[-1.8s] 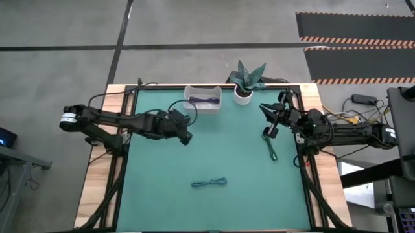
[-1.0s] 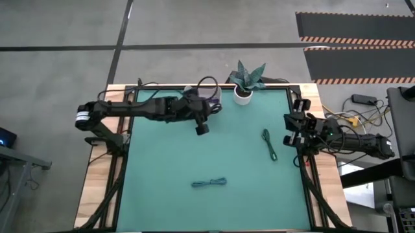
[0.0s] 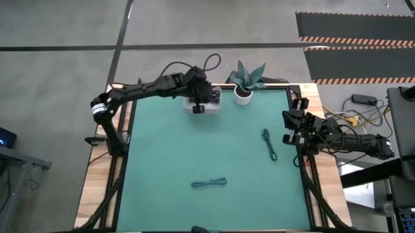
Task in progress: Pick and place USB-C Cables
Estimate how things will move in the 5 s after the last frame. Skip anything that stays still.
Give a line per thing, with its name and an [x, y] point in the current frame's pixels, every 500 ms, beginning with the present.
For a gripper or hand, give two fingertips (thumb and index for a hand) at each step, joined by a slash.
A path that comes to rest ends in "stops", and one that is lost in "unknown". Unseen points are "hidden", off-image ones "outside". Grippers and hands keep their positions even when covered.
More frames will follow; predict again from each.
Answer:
black cable with red tie: [209, 95] [208, 96] [207, 96] [205, 97] [204, 99] [204, 100] [204, 100] [204, 100] [203, 101] [201, 103] [201, 104]
robot's left gripper: [209, 92]/[209, 96] [211, 96]/[211, 99] [209, 93]/[209, 96] [207, 96]/[207, 99] [206, 96]/[206, 99] [206, 98]/[206, 100] [206, 98]/[206, 100] [205, 98]/[206, 101] [205, 99]/[205, 102] stops

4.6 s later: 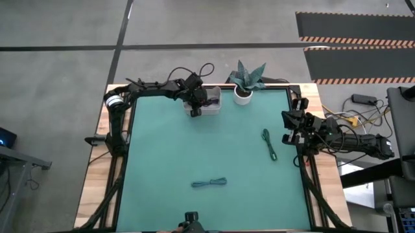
robot's left gripper: [204, 102]/[204, 105] [204, 102]/[204, 105] [203, 102]/[204, 105] [202, 104]/[202, 107] [202, 104]/[202, 107] [202, 102]/[203, 107] [202, 96]/[203, 101] [202, 93]/[203, 99] [196, 113]/[197, 119] [197, 122]/[198, 128] [185, 116]/[185, 123]
robot's right gripper: [281, 112]/[281, 112] [281, 112]/[281, 112] [281, 112]/[281, 112] [281, 112]/[281, 112] [281, 112]/[281, 112] [281, 112]/[281, 112] [281, 112]/[281, 112] [281, 112]/[281, 112] [280, 112]/[280, 112] [272, 110]/[272, 110] [249, 115]/[249, 115]

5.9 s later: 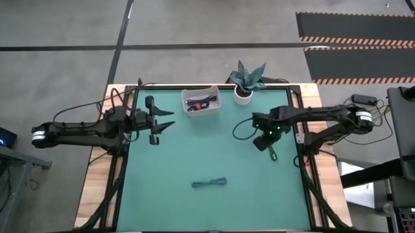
dark green cable: [269, 144] [269, 144] [269, 144] [270, 147] [267, 144] [239, 122] [221, 116] [213, 115] [209, 106] [207, 102] [228, 110]
bystander's left hand: outside outside outside outside outside outside outside outside outside [29, 9]/[29, 16] [32, 23]/[32, 29]
robot's left gripper: [172, 112]/[173, 120] [173, 114]/[174, 121] [174, 114]/[175, 121] [177, 116]/[178, 123] [184, 121]/[185, 128] stops
robot's right gripper: [262, 145]/[262, 145] [262, 145]/[264, 144] [260, 146]/[266, 142] [257, 146]/[260, 144] [256, 142]/[257, 142] [236, 126]/[236, 125] [220, 113]/[220, 113] [212, 114]/[212, 114] [207, 100]/[207, 100] [203, 99]/[203, 98] [221, 108]/[221, 107]

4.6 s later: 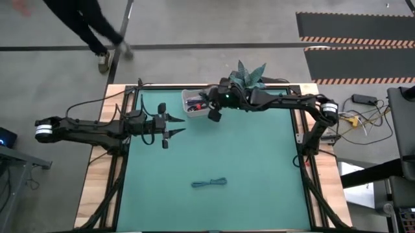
dark green cable: [207, 101] [233, 112] [233, 112] [223, 106] [212, 101] [206, 97] [205, 97] [204, 98] stops
bystander's left hand: [29, 9]/[29, 16] [32, 26]/[32, 32] [21, 52]/[25, 58] [22, 55]/[25, 60] [23, 58]/[25, 63] [24, 60]/[25, 65] [24, 61]/[26, 66] [25, 62]/[26, 66] stops
bystander's right hand: outside [98, 36]/[103, 40] [95, 57]/[99, 61] [94, 54]/[99, 58] [94, 51]/[99, 55] [93, 49]/[98, 53] [91, 50]/[96, 53] [89, 50]/[94, 53] stops
robot's left gripper: [184, 121]/[184, 127] [184, 121]/[184, 127] [184, 121]/[184, 127] [184, 120]/[185, 127] [184, 120]/[184, 127] [182, 118]/[182, 125] [167, 112]/[168, 120] [168, 113]/[169, 120] [164, 107]/[165, 113] stops
robot's right gripper: [205, 97]/[205, 96] [223, 110]/[224, 109] [225, 111]/[225, 110] [219, 99]/[220, 99] [209, 89]/[209, 89] [202, 91]/[202, 90] [197, 96]/[197, 96] [195, 96]/[195, 95] [191, 92]/[191, 92] [192, 93]/[192, 93] [192, 96]/[192, 96]

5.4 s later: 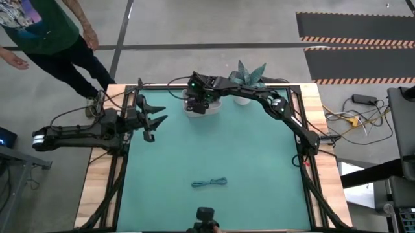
robot's left gripper: [163, 107]/[164, 114] [163, 107]/[165, 114] [163, 108]/[165, 114] [162, 108]/[164, 114] [162, 107]/[163, 114] [152, 107]/[154, 114] stops

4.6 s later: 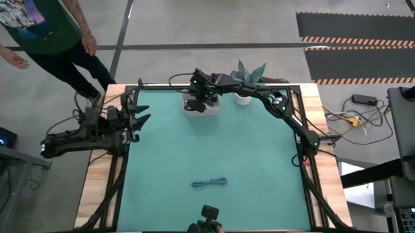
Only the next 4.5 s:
robot's left gripper: [151, 107]/[152, 114] [151, 107]/[152, 114] [151, 108]/[153, 114] [154, 109]/[155, 115] [159, 110]/[160, 117] [164, 113]/[164, 119] [176, 116]/[175, 123] [191, 124]/[190, 130] [210, 136]/[209, 143] [218, 153]/[219, 160]
robot's right gripper: [194, 96]/[194, 95] [193, 97]/[195, 94] [193, 95]/[194, 93] [193, 121]/[193, 120] [198, 149]/[198, 147] [206, 152]/[206, 150] [221, 138]/[221, 137] [241, 130]/[241, 128] [261, 127]/[261, 125] [273, 123]/[274, 121]

